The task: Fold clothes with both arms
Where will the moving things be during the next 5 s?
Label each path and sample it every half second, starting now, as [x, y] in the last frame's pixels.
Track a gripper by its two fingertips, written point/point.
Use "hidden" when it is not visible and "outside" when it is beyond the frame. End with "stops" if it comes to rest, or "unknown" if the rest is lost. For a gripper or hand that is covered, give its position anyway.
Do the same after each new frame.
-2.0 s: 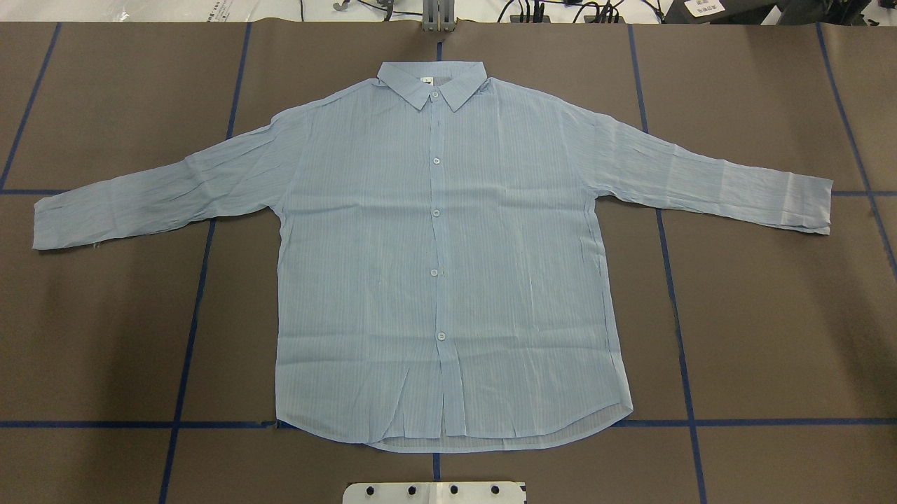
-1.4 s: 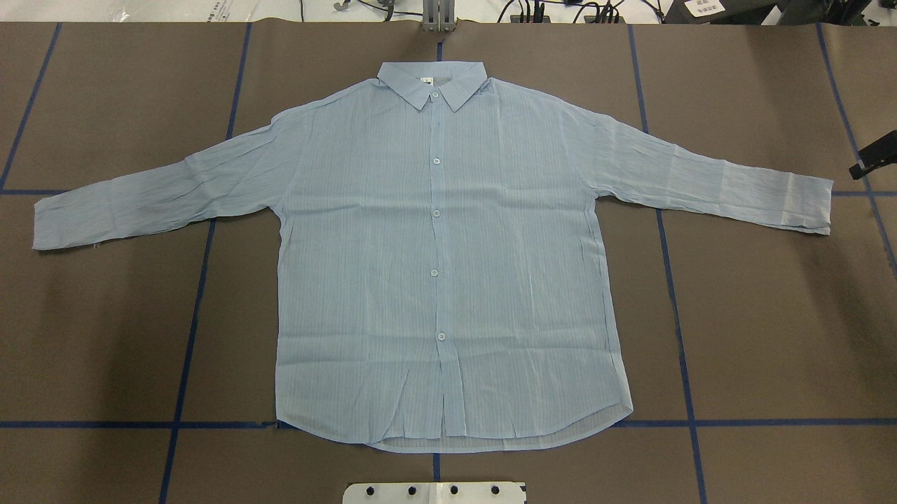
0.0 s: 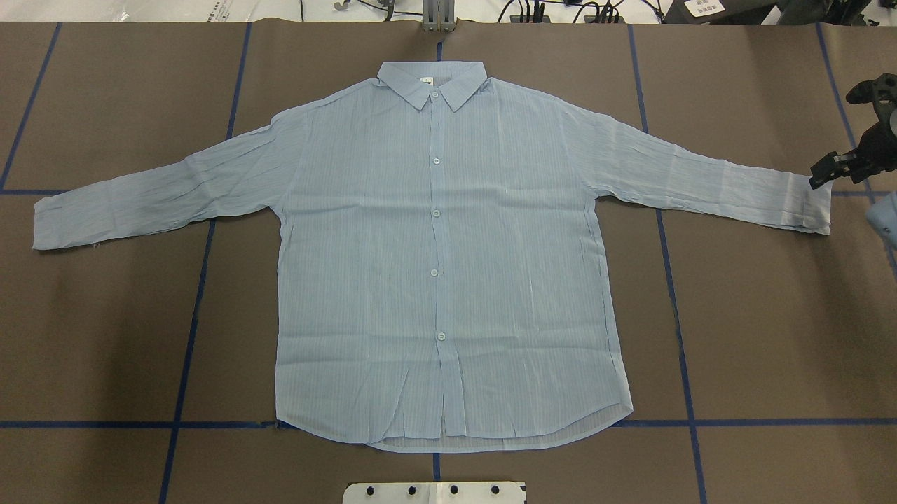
light blue button-up shirt: [437, 252] [437, 252] [437, 252] [437, 252] [430, 253] [418, 255] [409, 259] stops
robot's left gripper: outside outside outside outside outside outside outside outside outside outside/[30, 174] [20, 215]/[62, 216]
robot's right gripper: [814, 185]/[852, 179] [816, 186]/[840, 183] [820, 183]/[825, 182] [806, 170]/[807, 170] [689, 173]/[690, 173] [503, 166]/[504, 166] [366, 149]/[367, 149] [344, 148]/[348, 150] [318, 133]/[361, 157] [373, 147]/[419, 176] [405, 156]/[449, 184]

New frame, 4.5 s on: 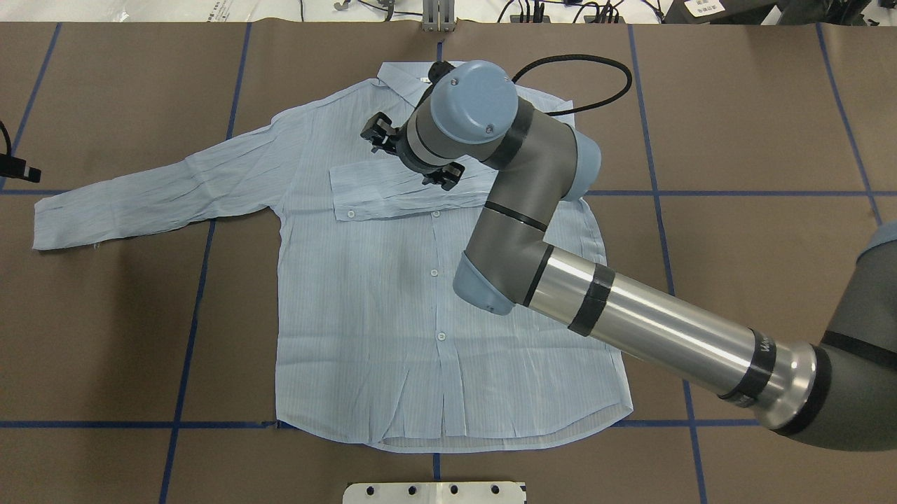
light blue button-up shirt: [409, 259] [409, 259] [409, 259] [409, 259] [409, 259] [415, 259] [425, 260] [437, 262] [444, 263] stops
robot's left gripper: outside/[36, 177] [20, 217]/[62, 218] [13, 238]/[52, 238] [27, 243]/[58, 242] [45, 244]/[48, 243] [72, 219]/[72, 219] [196, 144]/[197, 144] [405, 145]/[406, 145] [516, 168]/[517, 168] [515, 185]/[549, 165] [433, 216]/[479, 192]
robot's right gripper: [377, 148]/[423, 177] [406, 156]/[450, 184] [410, 157]/[454, 186] [410, 158]/[454, 186] [409, 156]/[453, 185] [414, 154]/[459, 182] [513, 146]/[558, 170] [643, 150]/[691, 160] [678, 159]/[726, 166] [672, 166]/[719, 175] [617, 229]/[662, 248]

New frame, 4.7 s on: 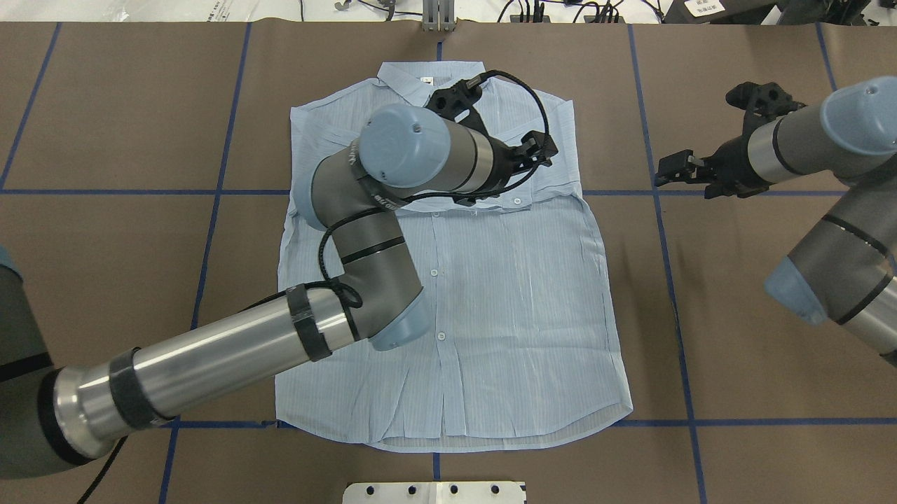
robot's left gripper: [499, 191]/[541, 167] [392, 228]/[438, 207] [350, 237]/[397, 218] [339, 232]/[386, 213] [338, 229]/[385, 210] [337, 225]/[383, 205] [318, 237]/[366, 217] [261, 347]/[312, 327] [245, 406]/[295, 388] [251, 420]/[294, 404] [273, 416]/[289, 410]
robot's right gripper: [657, 182]/[703, 193] [601, 269]/[646, 290] [587, 350]/[631, 376] [595, 368]/[636, 394] [599, 384]/[637, 407] [610, 395]/[629, 407] [621, 410]/[622, 411] [620, 432]/[620, 433] [628, 433]/[629, 433] stops

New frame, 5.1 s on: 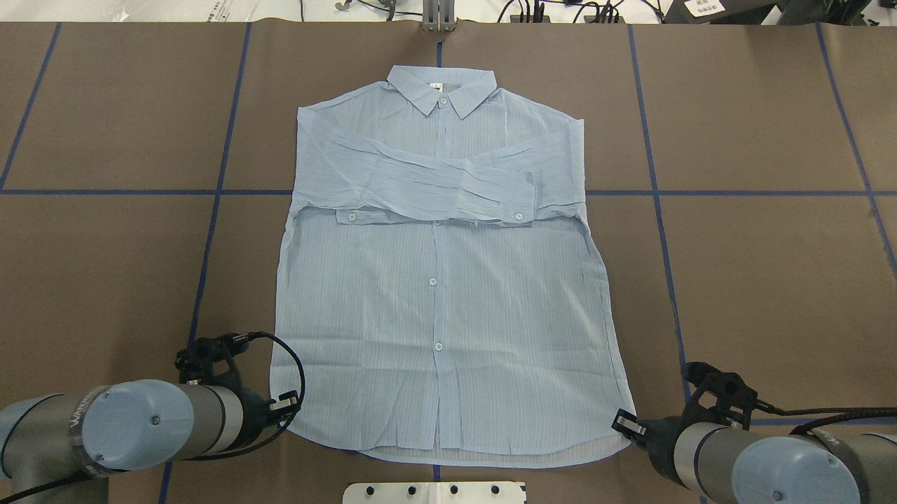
light blue button-up shirt: [446, 276] [446, 277] [449, 278] [447, 255] [444, 204] [443, 190] [443, 180] stops
robot's left gripper: [276, 416]/[287, 412] [282, 423]/[282, 423] [279, 418]/[279, 418] [275, 318]/[276, 318] [283, 214]/[283, 213] [283, 161]/[283, 160] [293, 134]/[293, 134] [300, 129]/[301, 129] [294, 122]/[294, 122] stops
robot's right gripper: [628, 431]/[629, 431] [629, 428]/[629, 429] [639, 408]/[640, 408] [638, 332]/[638, 333] [617, 243]/[617, 244] [610, 173]/[610, 173] [595, 136]/[596, 136] [582, 124]/[583, 124] [590, 114]/[590, 115] stops

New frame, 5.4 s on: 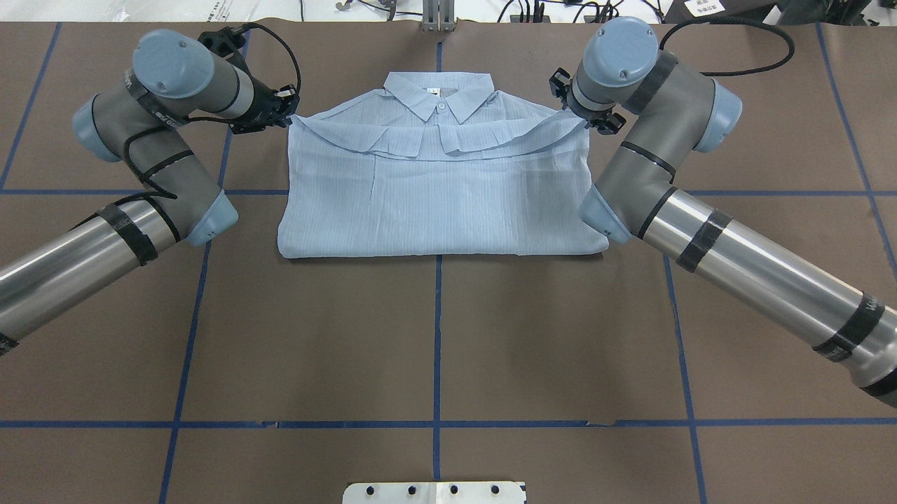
light blue button-up shirt: [442, 174] [442, 174] [442, 174] [442, 174] [442, 174] [443, 180] [446, 193] [492, 270] [526, 332] [535, 353] [535, 353]
robot's left gripper: [286, 122]/[288, 121] [279, 109]/[293, 102] [270, 95]/[284, 88] [261, 80]/[275, 72] [255, 69]/[268, 60] [247, 72]/[260, 64] [248, 74]/[260, 66] [266, 81]/[278, 73] [296, 176]/[310, 165] [323, 265]/[342, 251] [333, 324]/[357, 306]
robot's right gripper: [569, 108]/[589, 124] [581, 154]/[608, 174] [579, 208]/[610, 231] [587, 223]/[616, 244] [599, 235]/[616, 248] [598, 242]/[599, 242] [592, 281]/[592, 281] [624, 414]/[624, 414] outside outside [603, 416]/[660, 452]

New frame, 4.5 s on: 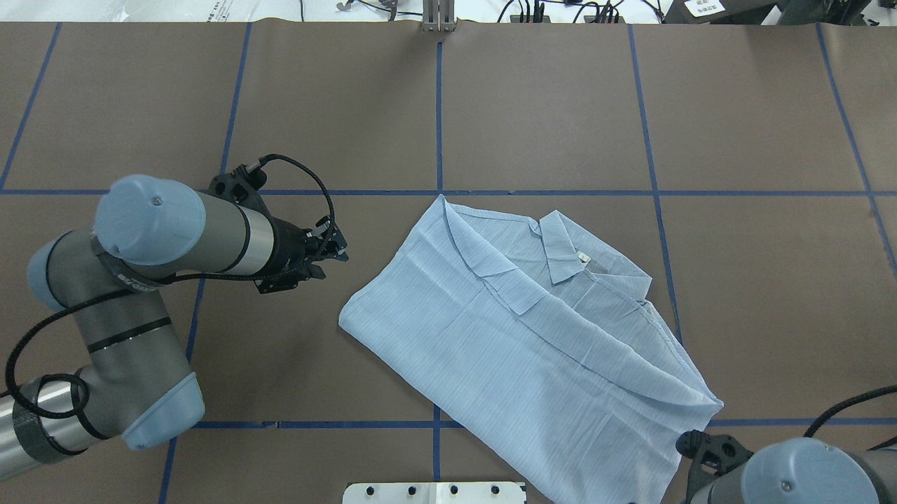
light blue button-up shirt: [535, 353] [535, 353] [535, 353] [535, 353] [535, 352] [505, 334] [452, 289] [416, 257] stops
robot's left gripper: [324, 270]/[343, 255] [334, 327]/[358, 309] [339, 344]/[364, 327] [343, 343]/[367, 327] [348, 338]/[367, 325] [342, 286]/[342, 286] [325, 160]/[325, 160] [325, 105]/[336, 99] [291, 132]/[307, 123] [263, 149]/[279, 140] [256, 155]/[272, 146]
robot's right gripper: outside [602, 406]/[658, 441] [572, 318]/[621, 351] [568, 303]/[617, 334] [570, 299]/[620, 330] [572, 296]/[621, 327] [572, 297]/[620, 327] [555, 295]/[603, 324] [492, 304]/[543, 328] [455, 357]/[511, 352] [454, 367]/[504, 345]

